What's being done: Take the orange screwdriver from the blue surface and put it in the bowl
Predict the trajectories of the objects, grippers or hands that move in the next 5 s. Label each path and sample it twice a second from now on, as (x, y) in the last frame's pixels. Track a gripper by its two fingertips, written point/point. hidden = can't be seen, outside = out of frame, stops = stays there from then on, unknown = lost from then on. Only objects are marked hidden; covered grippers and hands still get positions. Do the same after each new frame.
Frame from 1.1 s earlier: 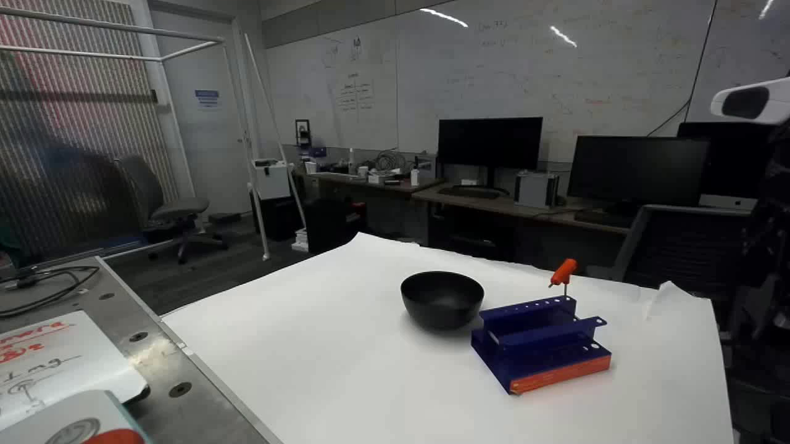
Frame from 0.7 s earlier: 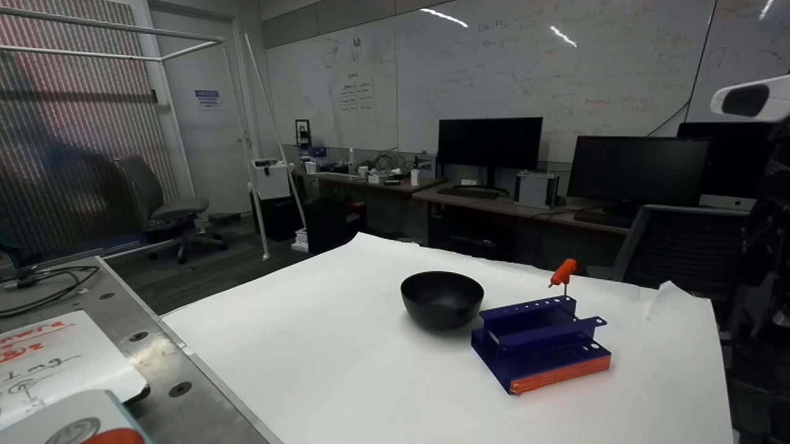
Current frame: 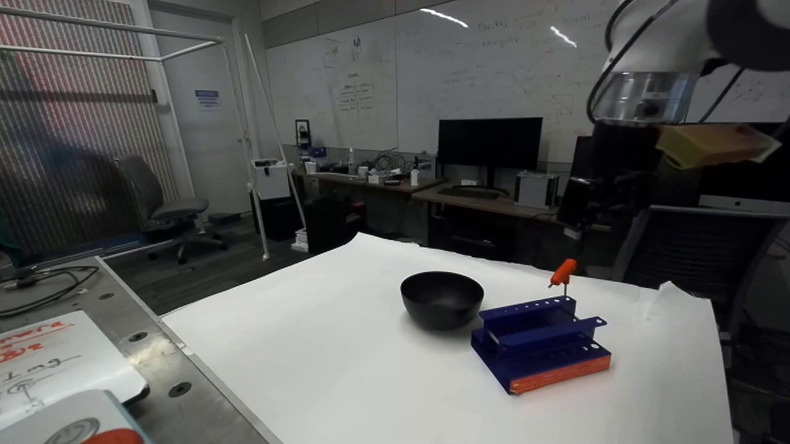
orange-handled screwdriver: (564, 284) (564, 284) (564, 284) (563, 278) (559, 250) (554, 221) (503, 200) (467, 256) (458, 287) (455, 307) (453, 319)
gripper: (615, 240)/(575, 254) (570, 260)/(519, 262) (576, 272)/(522, 267) (570, 282)/(539, 277) (569, 281)/(557, 279) (565, 228)/(552, 227) (508, 193)/(497, 189) (470, 259)/(461, 254) (450, 284)/(441, 279) (474, 289)/(444, 276) (493, 276)/(452, 264)

